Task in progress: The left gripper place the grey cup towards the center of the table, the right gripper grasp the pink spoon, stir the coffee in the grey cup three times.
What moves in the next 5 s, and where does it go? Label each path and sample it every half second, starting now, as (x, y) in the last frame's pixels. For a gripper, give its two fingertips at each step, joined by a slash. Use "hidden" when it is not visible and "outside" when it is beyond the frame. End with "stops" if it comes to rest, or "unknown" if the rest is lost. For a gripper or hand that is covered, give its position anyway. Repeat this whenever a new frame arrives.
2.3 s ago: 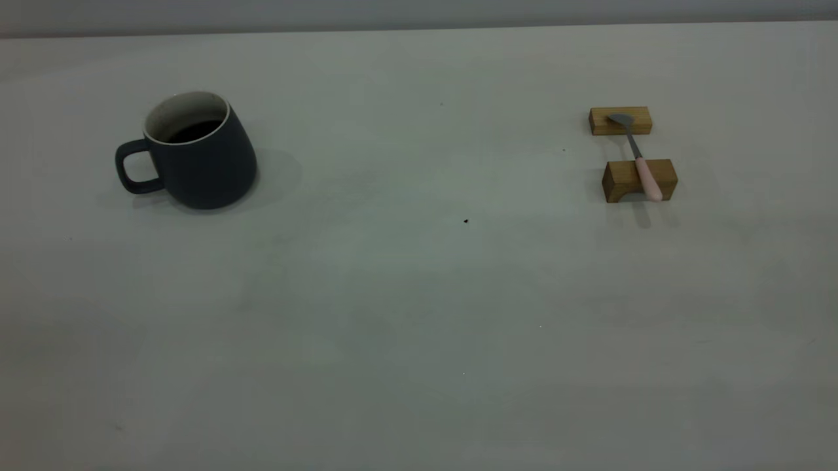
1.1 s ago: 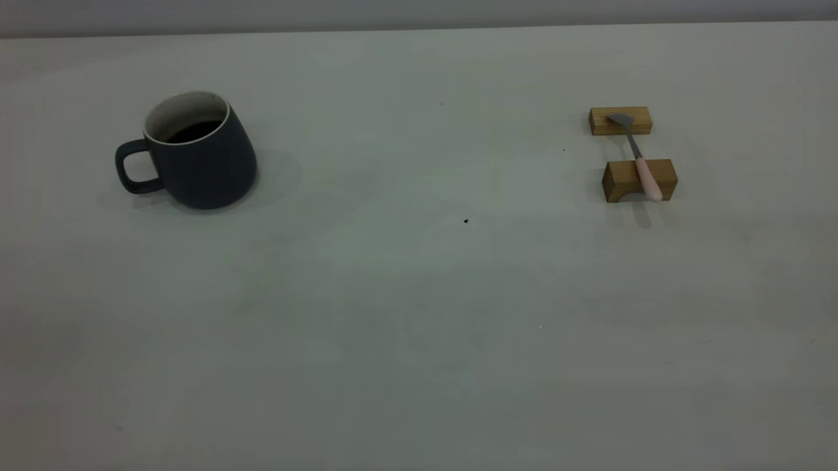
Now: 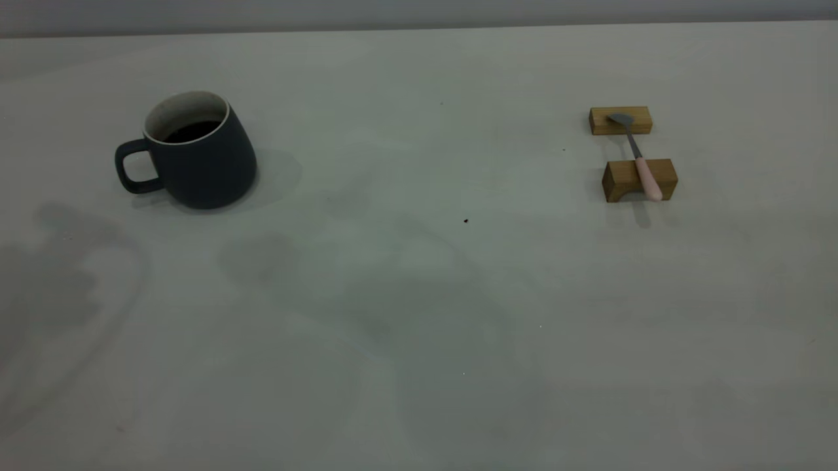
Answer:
grey cup: (194, 150) (194, 150) (194, 150) (196, 149) (245, 144) (334, 153) (371, 153) stops
robot's left gripper: outside (7, 48)/(48, 86) (97, 112)/(121, 149) (128, 137)/(141, 164) (181, 134)/(185, 148) (278, 141)/(282, 157) (319, 139)/(326, 163) (309, 122)/(325, 171) outside outside outside

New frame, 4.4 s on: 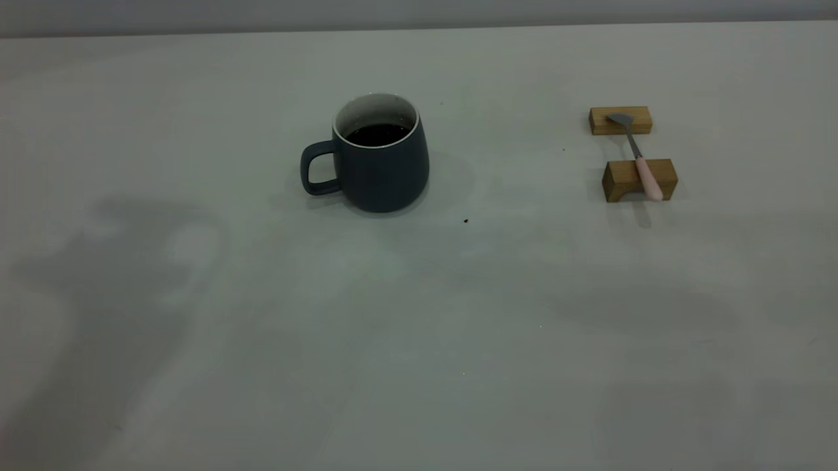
robot's right gripper: outside outside outside outside outside outside outside outside (756, 78)/(824, 78) (662, 157)/(715, 152) (635, 188)/(682, 181)

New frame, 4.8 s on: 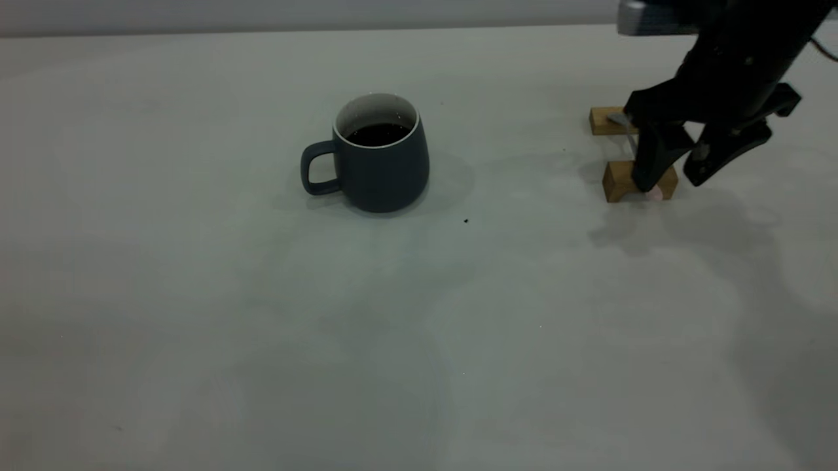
pink-handled spoon: (638, 157) (636, 156) (634, 154) hidden hidden (358, 37) (369, 94) (392, 103) (378, 96) (362, 103) (391, 98)
robot's right gripper: (642, 183)/(691, 176) (632, 199)/(678, 191) (659, 196)/(670, 194) (558, 25)/(572, 34) outside outside (327, 37)/(324, 47) (369, 48)/(366, 58) (341, 35)/(339, 47) (343, 51)/(340, 60) (377, 51)/(376, 61)

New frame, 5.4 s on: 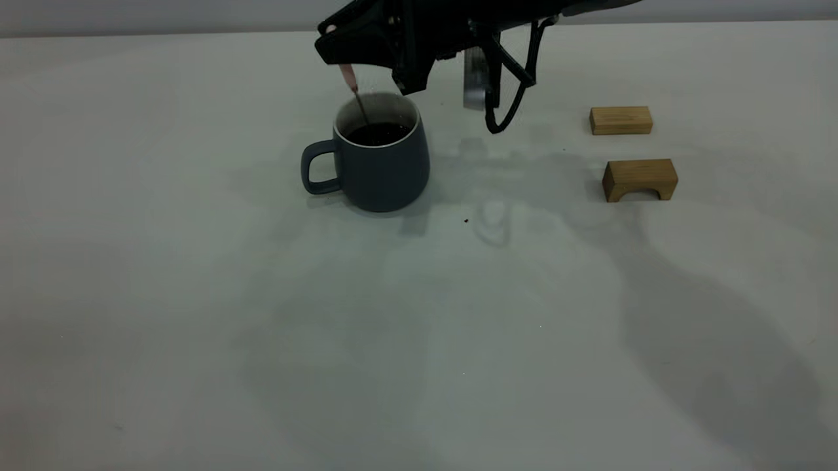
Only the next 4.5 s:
pink-handled spoon: (357, 96) (394, 102) (372, 119) (380, 143) stops
robot's right gripper: (332, 37)/(330, 48) (371, 55)/(372, 68) (341, 59)/(342, 82) outside/(367, 65) outside outside outside outside outside outside

